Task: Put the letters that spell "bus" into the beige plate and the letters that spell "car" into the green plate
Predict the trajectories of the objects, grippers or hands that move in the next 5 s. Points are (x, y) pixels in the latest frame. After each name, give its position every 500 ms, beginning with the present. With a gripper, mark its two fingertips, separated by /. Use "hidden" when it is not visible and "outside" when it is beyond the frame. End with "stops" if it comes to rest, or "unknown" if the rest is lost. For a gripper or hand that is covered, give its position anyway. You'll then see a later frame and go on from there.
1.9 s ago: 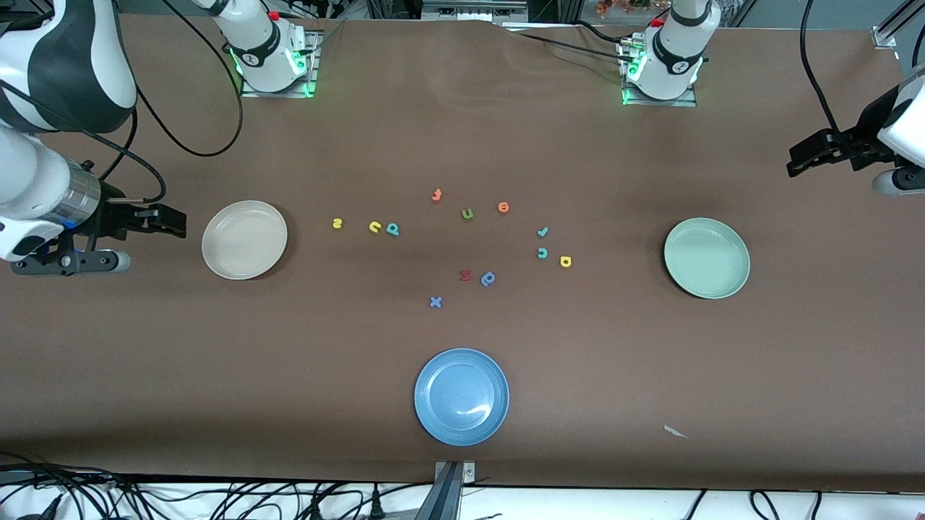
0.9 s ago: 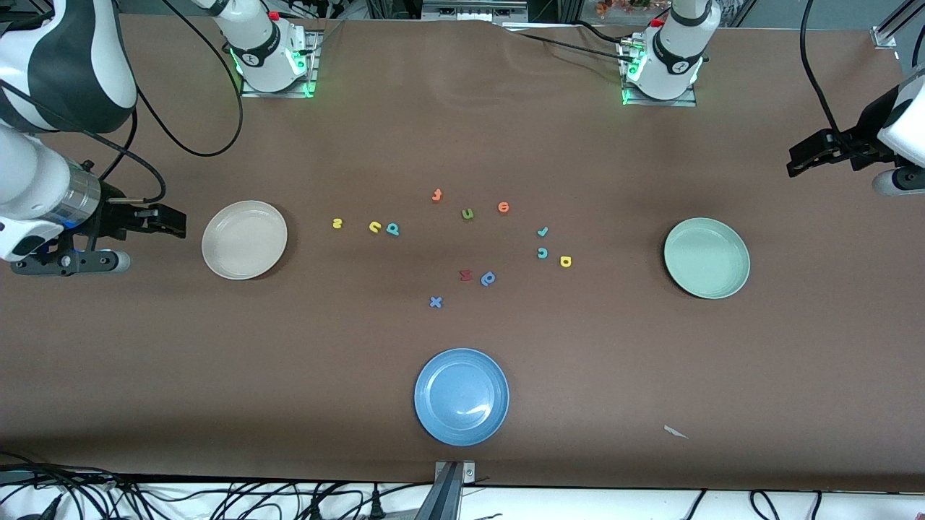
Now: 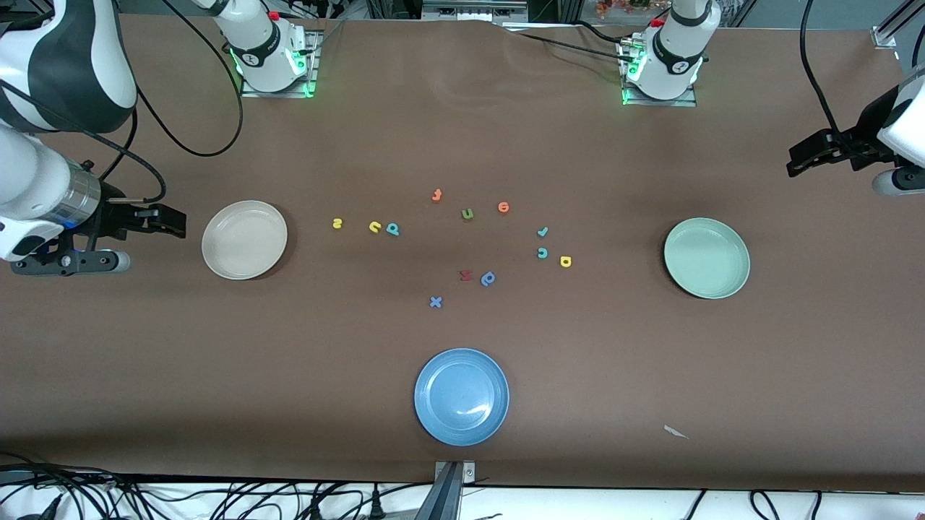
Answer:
robot's left gripper: (789, 171)/(847, 165) (778, 170)/(835, 165) (769, 169)/(827, 166) (766, 169)/(824, 166) (750, 174)/(808, 173) (739, 187)/(793, 186) (728, 198)/(781, 197) (708, 214)/(757, 214) (662, 242)/(704, 243) (614, 256)/(654, 258) (570, 264)/(607, 265)
robot's right gripper: (129, 235)/(182, 233) (128, 235)/(182, 233) (129, 235)/(183, 233) (139, 235)/(193, 232) (139, 235)/(193, 231) (139, 235)/(193, 231) (139, 235)/(193, 231) (139, 235)/(193, 231) (140, 228)/(194, 225) (175, 222)/(228, 219) (262, 222)/(310, 224)

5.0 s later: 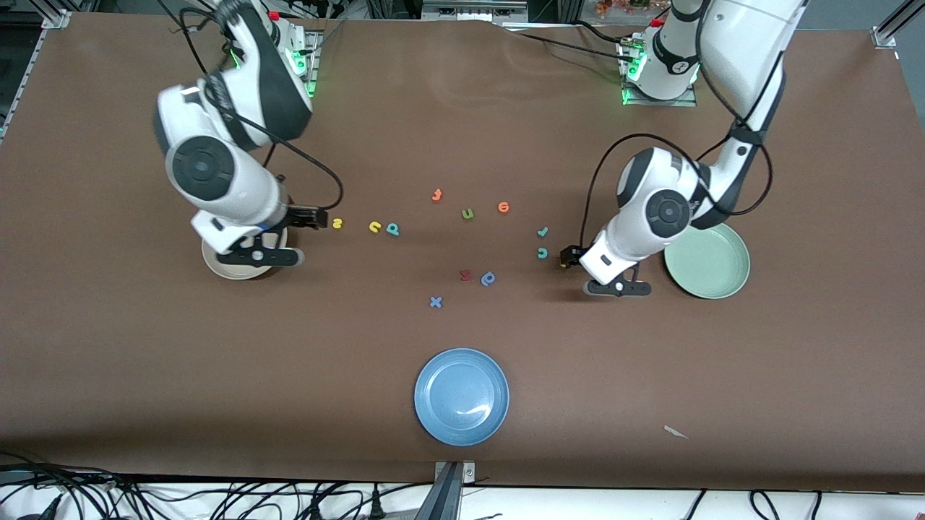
yellow letter s: (337, 222) (337, 222) (337, 222) (337, 222) hidden hidden hidden hidden hidden hidden (234, 247)
yellow letter a: (565, 261) hidden hidden hidden hidden hidden hidden hidden (673, 267) (714, 256) (715, 260)
robot's left gripper: (567, 264)/(604, 265) (554, 263)/(590, 264) (546, 259)/(582, 259) (549, 258)/(584, 258) (554, 259)/(581, 259) (555, 259)/(576, 260) (560, 259)/(571, 260) (584, 269)/(595, 269) (666, 262)/(678, 264) (707, 248)/(719, 250) (699, 239)/(728, 244)
robot's right gripper: (268, 223)/(315, 224) (304, 225)/(343, 225) (313, 224)/(349, 223) (325, 227)/(347, 224) (333, 227)/(342, 226) (332, 227)/(340, 226) (275, 232)/(284, 231) (231, 249)/(240, 248) (226, 250)/(244, 246) (242, 246)/(281, 243) (310, 225)/(348, 234)

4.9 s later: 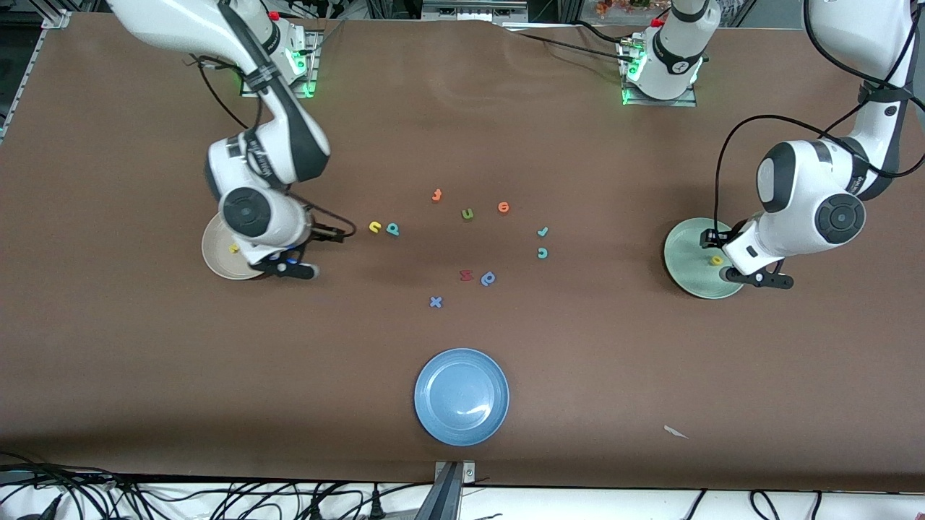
yellow letter u: (374, 227) (374, 227) (374, 227) (374, 227) (374, 227) hidden hidden hidden hidden (246, 227) hidden
robot's left gripper: (702, 242)/(727, 246) (677, 236)/(708, 241) (625, 234)/(654, 241) (565, 230)/(595, 236) (536, 223)/(565, 227) (533, 227)/(561, 230) (532, 227)/(555, 230) (536, 230)/(549, 231) (540, 231)/(545, 232) (573, 241)/(577, 241) (636, 237)/(641, 239)
robot's right gripper: (295, 229)/(334, 236) (348, 217)/(381, 228) (354, 219)/(379, 227) (358, 220)/(382, 228) (361, 221)/(382, 228) (368, 225)/(380, 228) (368, 225)/(378, 228) (325, 226)/(336, 229) (249, 234)/(261, 234) (238, 226)/(250, 226) (225, 230)/(259, 229)

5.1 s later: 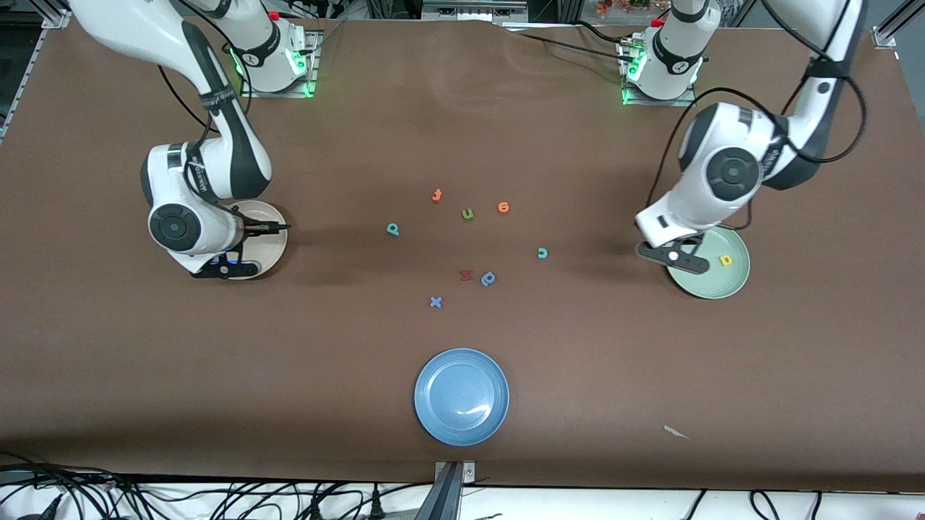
robot's left gripper: (653, 237)/(657, 239) (693, 238)/(698, 240) (691, 235)/(701, 238) (682, 231)/(709, 241) (636, 227)/(663, 237) (577, 235)/(604, 241) (536, 246)/(563, 249) (524, 247)/(550, 250) (528, 249)/(545, 251) (532, 250)/(541, 251) (551, 257)/(559, 259)
robot's right gripper: (230, 229)/(269, 229) (294, 223)/(333, 229) (352, 227)/(389, 233) (368, 230)/(402, 237) (374, 230)/(406, 237) (382, 233)/(402, 237) (386, 233)/(399, 236) (384, 232)/(396, 235) (348, 236)/(362, 238) (259, 251)/(274, 250) (235, 250)/(256, 248)

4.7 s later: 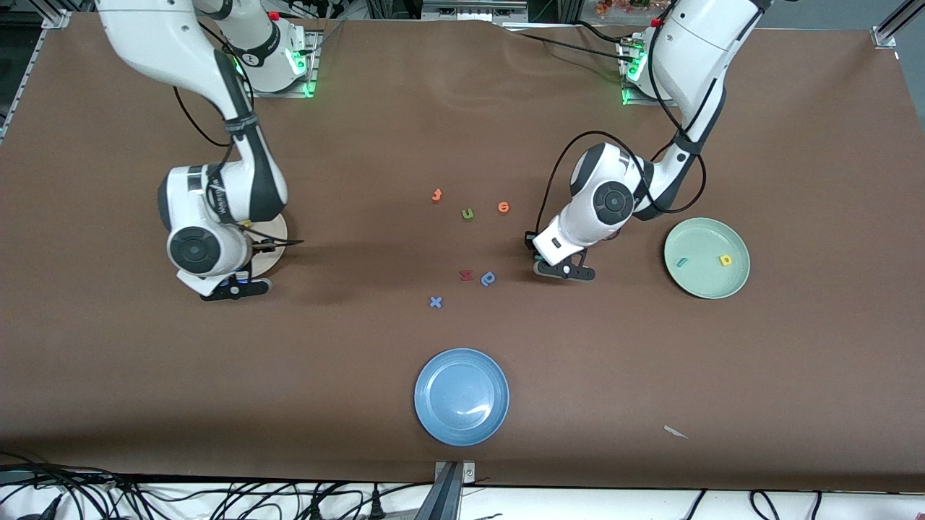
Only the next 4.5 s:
teal letter c: hidden hidden hidden (714, 243) (706, 248) (692, 270) stops
robot's left gripper: (533, 250)/(542, 252) (574, 258)/(583, 259) (645, 244)/(655, 247) (711, 233)/(721, 237) (705, 231)/(722, 238) (702, 226)/(739, 241) (719, 221)/(760, 236) (765, 194)/(814, 211) (785, 156)/(845, 163) (802, 146)/(864, 143)
robot's right gripper: (244, 250)/(258, 248) (230, 252)/(262, 248) (200, 258)/(245, 253) (145, 242)/(199, 237) (142, 236)/(197, 231) (143, 234)/(198, 232) (143, 233)/(198, 234) (131, 233)/(184, 234) (133, 226)/(185, 226) (128, 225)/(181, 228)

